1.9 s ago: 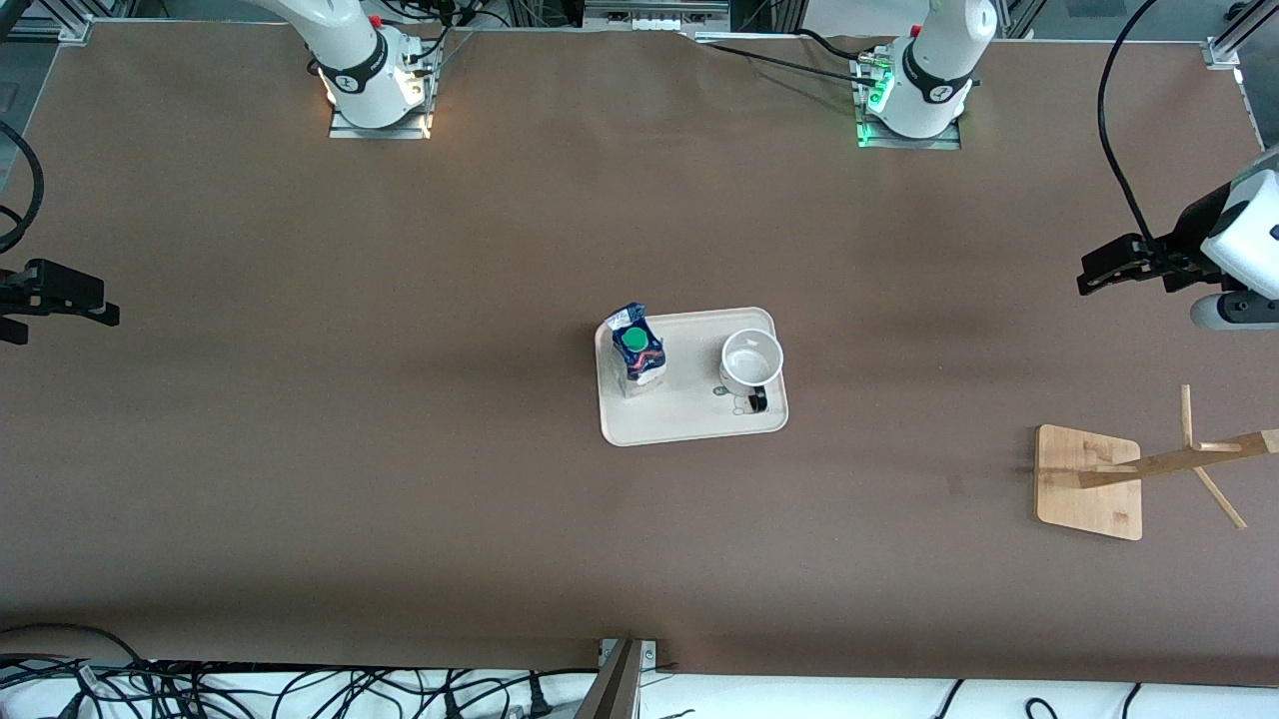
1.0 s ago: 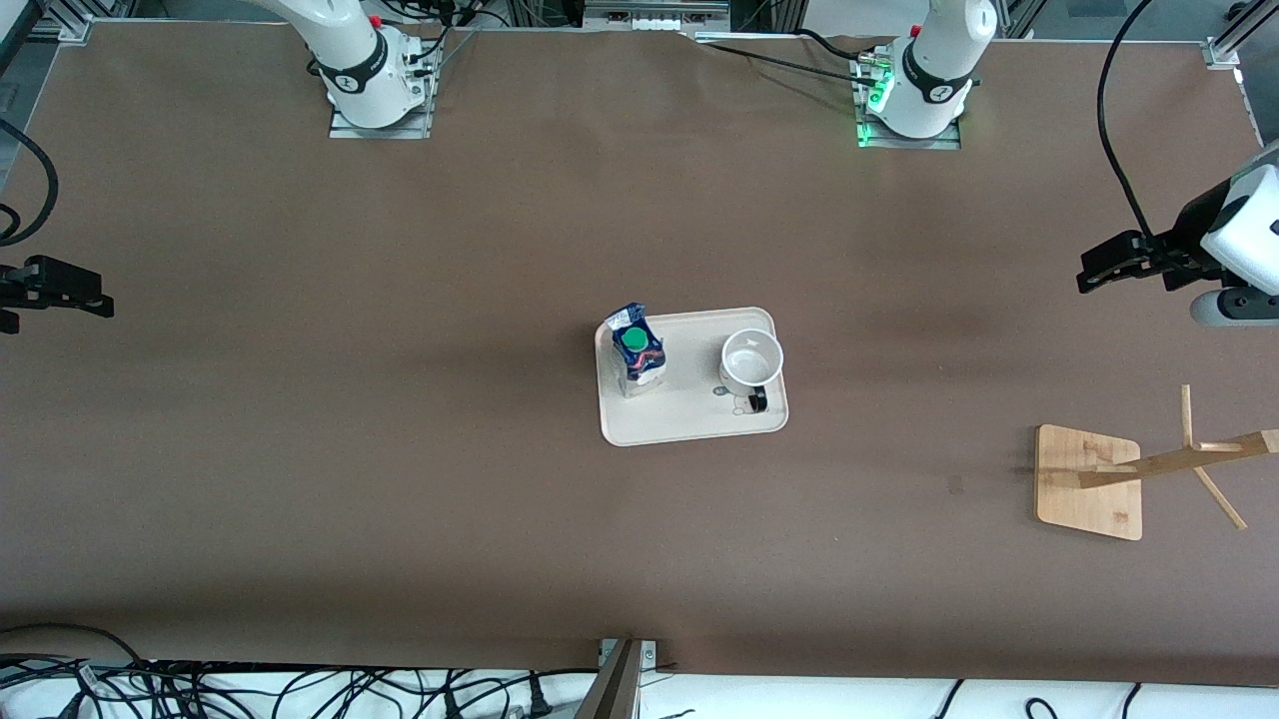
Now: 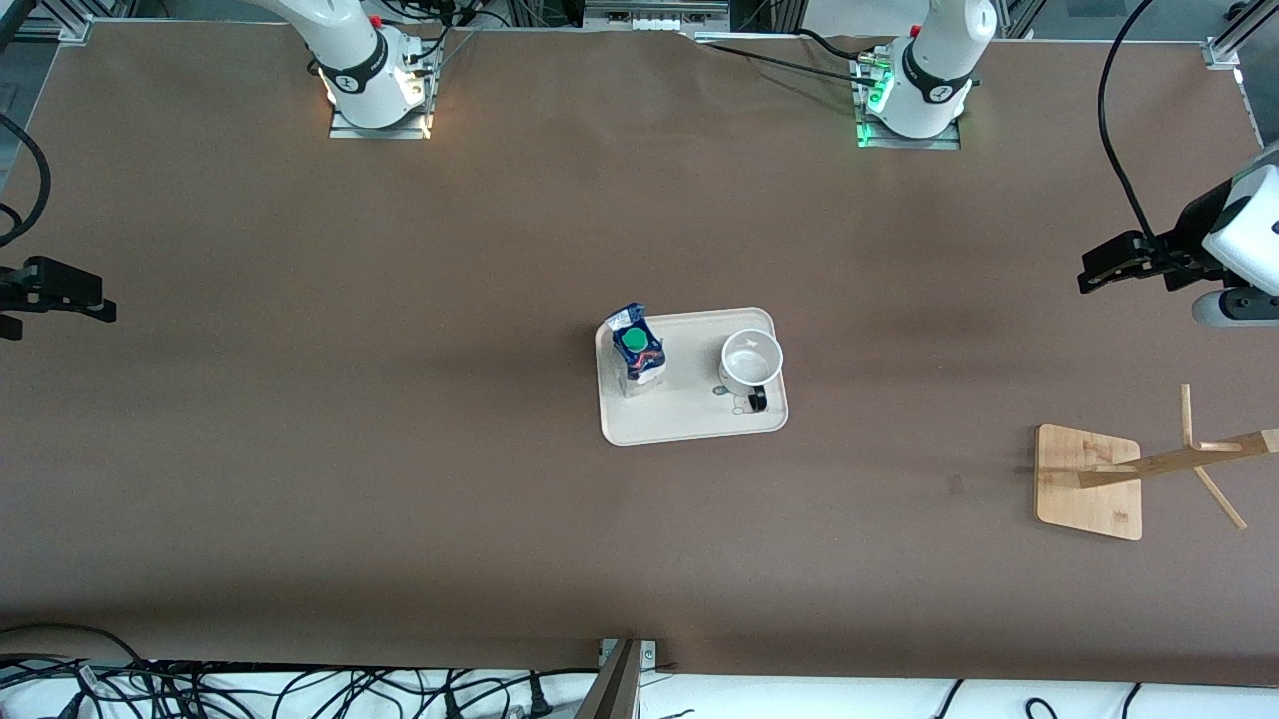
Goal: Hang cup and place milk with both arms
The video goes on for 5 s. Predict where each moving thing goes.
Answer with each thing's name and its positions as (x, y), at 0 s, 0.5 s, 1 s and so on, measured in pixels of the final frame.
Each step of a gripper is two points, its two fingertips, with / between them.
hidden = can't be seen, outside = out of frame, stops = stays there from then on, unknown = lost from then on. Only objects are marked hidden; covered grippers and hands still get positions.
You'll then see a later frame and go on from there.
robot's right gripper: (25, 330)/(112, 314) (174, 337)/(250, 319) (249, 341)/(319, 316) (293, 335)/(362, 306) (344, 333)/(409, 299) (365, 338)/(429, 304) (380, 342)/(442, 307) (394, 343)/(456, 307) stops

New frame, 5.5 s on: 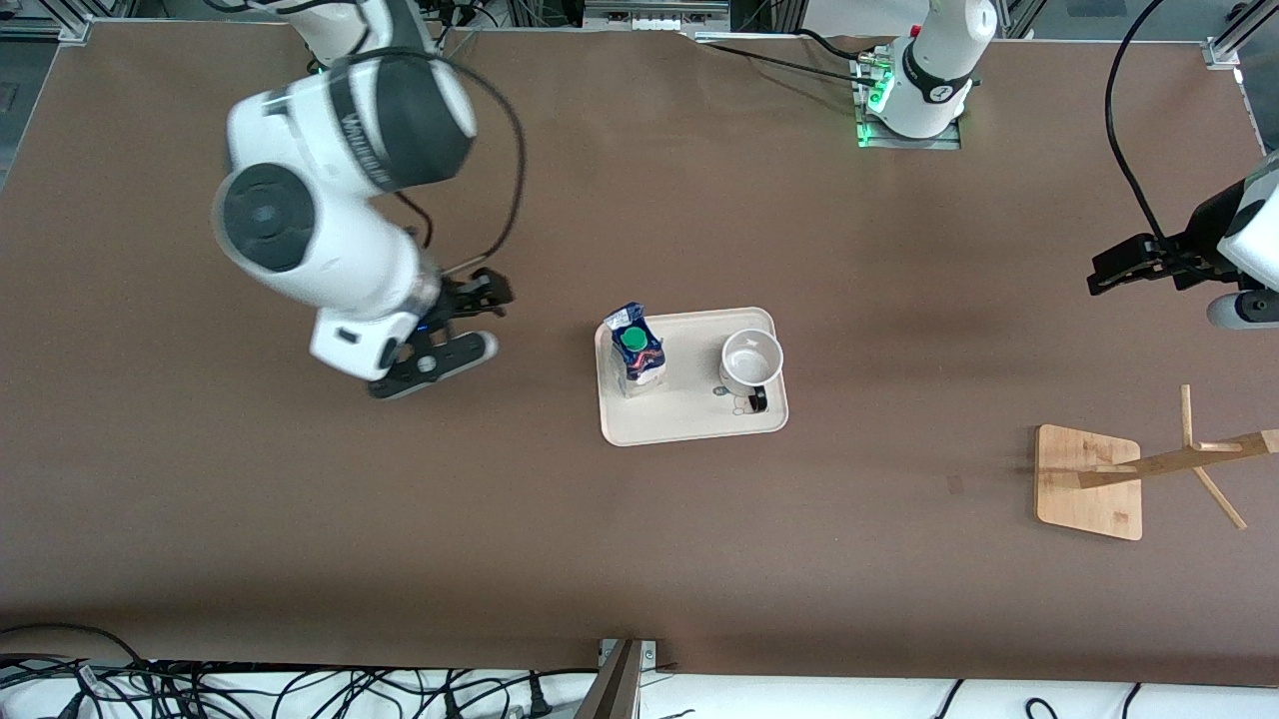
blue and white milk carton: (636, 350) (636, 350) (636, 350) (636, 350) (636, 350) (636, 350) (636, 350) (636, 350) (636, 350) (609, 345) (556, 337)
robot's right gripper: (426, 339)/(492, 312) (520, 331)/(584, 310) (567, 337)/(626, 314) (590, 346)/(647, 322) (594, 344)/(650, 319) (596, 348)/(651, 324) (610, 344)/(663, 320) (619, 348)/(644, 337) (619, 348)/(643, 338) (624, 345)/(648, 337) (593, 318)/(619, 310)

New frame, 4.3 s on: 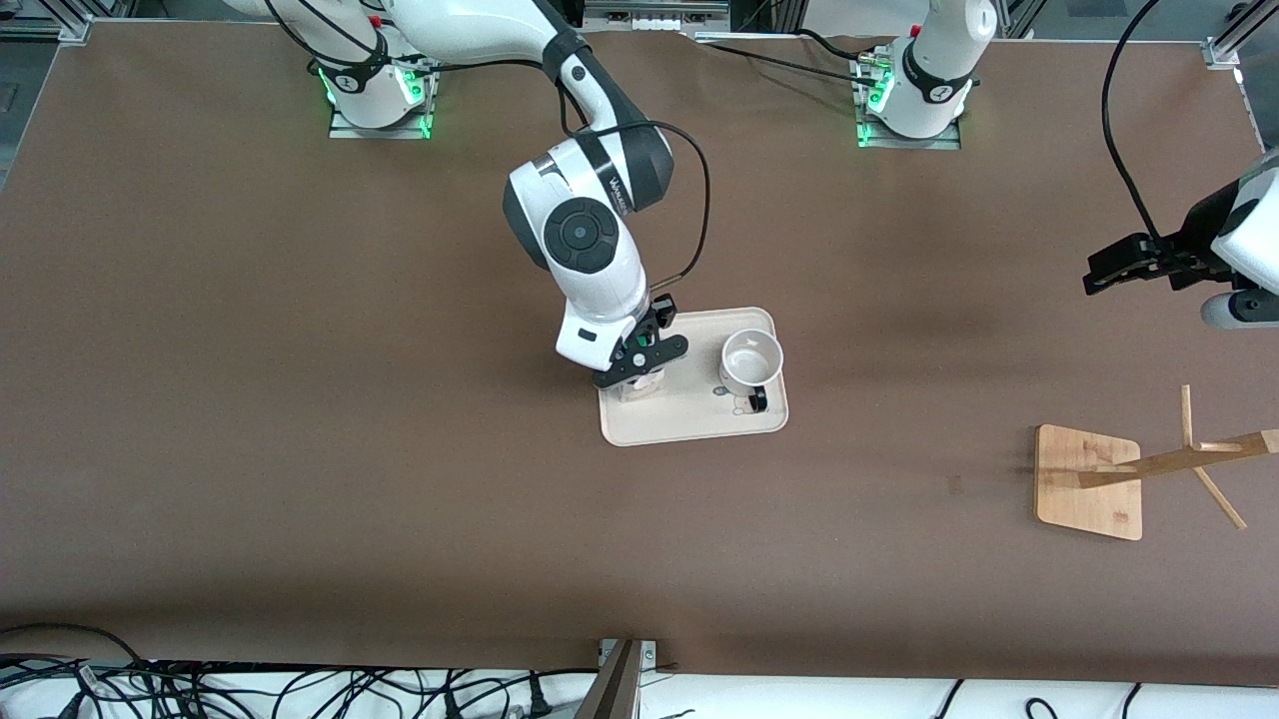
blue and white milk carton: (636, 350) (582, 341) (529, 332) (367, 302) (275, 307) (285, 327) (302, 343) (315, 345) stops
white smiley mug: (751, 364) (751, 364) (751, 364) (751, 364) (751, 364) (751, 364) (751, 364) (776, 370) (832, 384) (888, 398) (969, 398)
robot's left gripper: (1090, 287)/(1169, 283) (1087, 282)/(1166, 279) (1037, 279)/(1117, 283) (938, 289)/(1009, 300) (790, 320)/(852, 313) (711, 333)/(766, 323) (701, 353)/(753, 342) (711, 351)/(728, 348) (720, 356)/(724, 355) (836, 381)/(840, 381) (978, 363)/(983, 364)
robot's right gripper: (622, 347)/(645, 338) (623, 334)/(647, 326) (520, 309)/(549, 303) (326, 275)/(358, 276) (238, 300)/(267, 301) (249, 328)/(275, 329) (272, 338)/(297, 338) (288, 340)/(316, 339) (265, 339)/(323, 338) (225, 329)/(285, 329) (159, 317)/(230, 314)

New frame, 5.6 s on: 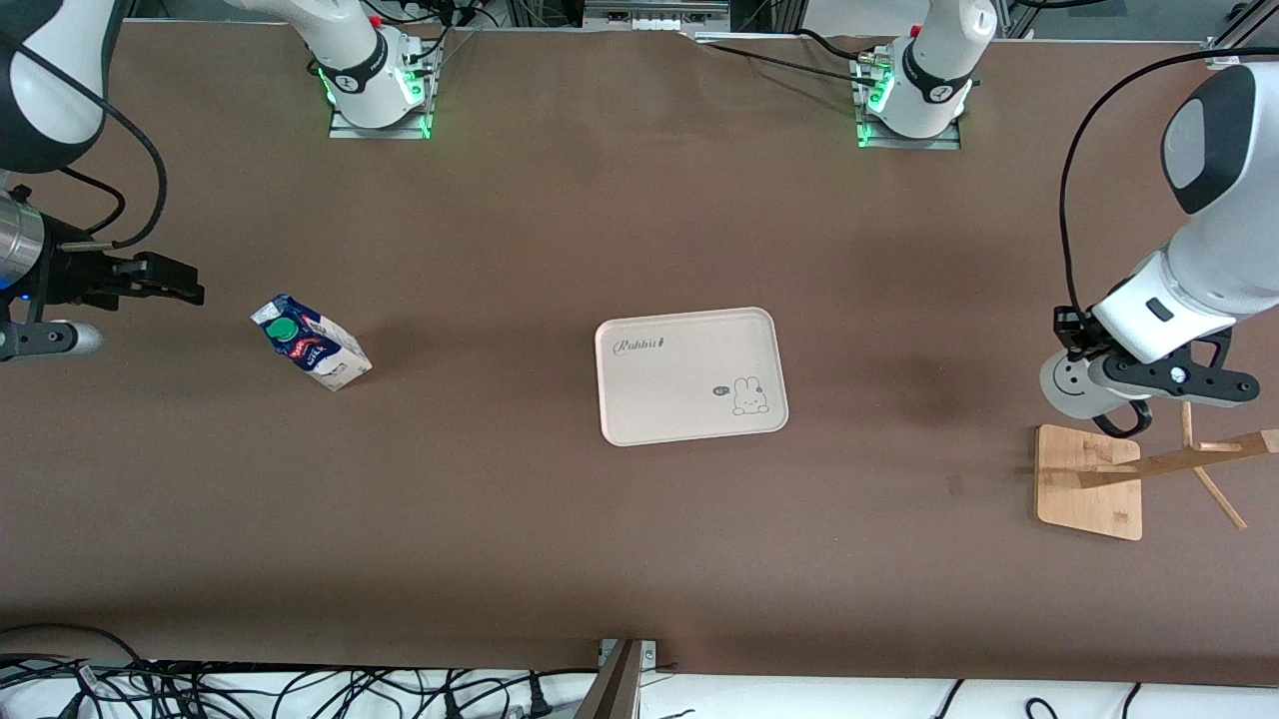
white smiley mug: (1085, 385) (1114, 394) (1144, 402) (1159, 417) (1165, 437) (1172, 457) (1173, 453) (1171, 443) (1171, 449) stops
robot's left gripper: (1075, 355)/(1081, 356) (1108, 358)/(1114, 359) (1133, 366)/(1139, 368) (1151, 375)/(1158, 377) (1180, 383)/(1186, 384) (1173, 379)/(1211, 390) (1110, 327)/(1192, 355) (1086, 260)/(1161, 283) (1078, 247)/(1153, 263) (1081, 250)/(1156, 263) (1091, 254)/(1169, 266)

